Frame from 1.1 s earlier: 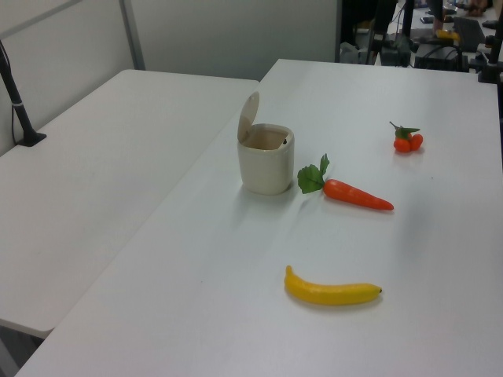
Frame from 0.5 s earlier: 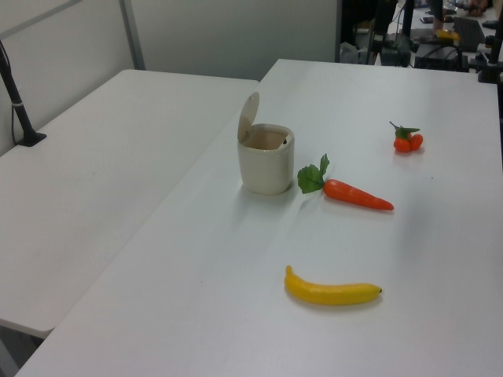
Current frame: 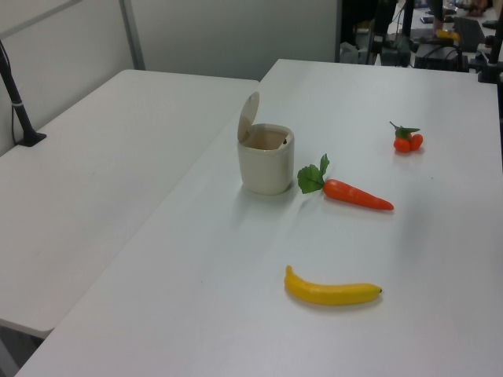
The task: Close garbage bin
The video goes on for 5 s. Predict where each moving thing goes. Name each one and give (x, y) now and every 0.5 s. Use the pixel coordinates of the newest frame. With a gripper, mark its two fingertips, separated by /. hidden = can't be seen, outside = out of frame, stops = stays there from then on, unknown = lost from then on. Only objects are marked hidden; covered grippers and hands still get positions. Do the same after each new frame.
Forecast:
cream garbage bin lid: (248, 117) (248, 117) (248, 117) (248, 117) (248, 117) (248, 117) (248, 117) (248, 117) (250, 118) (257, 123) (263, 132)
gripper: (379, 41)/(375, 53) (376, 51)/(374, 57) (365, 57)/(364, 57) (333, 58)/(333, 59) (301, 61)/(301, 61) (278, 77)/(278, 77) (255, 71)/(255, 71) (247, 87)/(247, 87) (249, 95)/(249, 95) (259, 111)/(259, 111) (271, 126)/(271, 126)

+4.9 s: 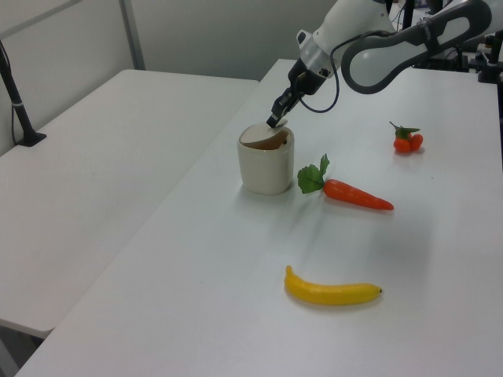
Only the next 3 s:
gripper: (270, 125)/(270, 125) (277, 138)/(277, 138) (278, 139)/(277, 139) (277, 129)/(277, 129) (314, 103)/(311, 105) (367, 68)/(357, 77) (398, 48)/(388, 57)

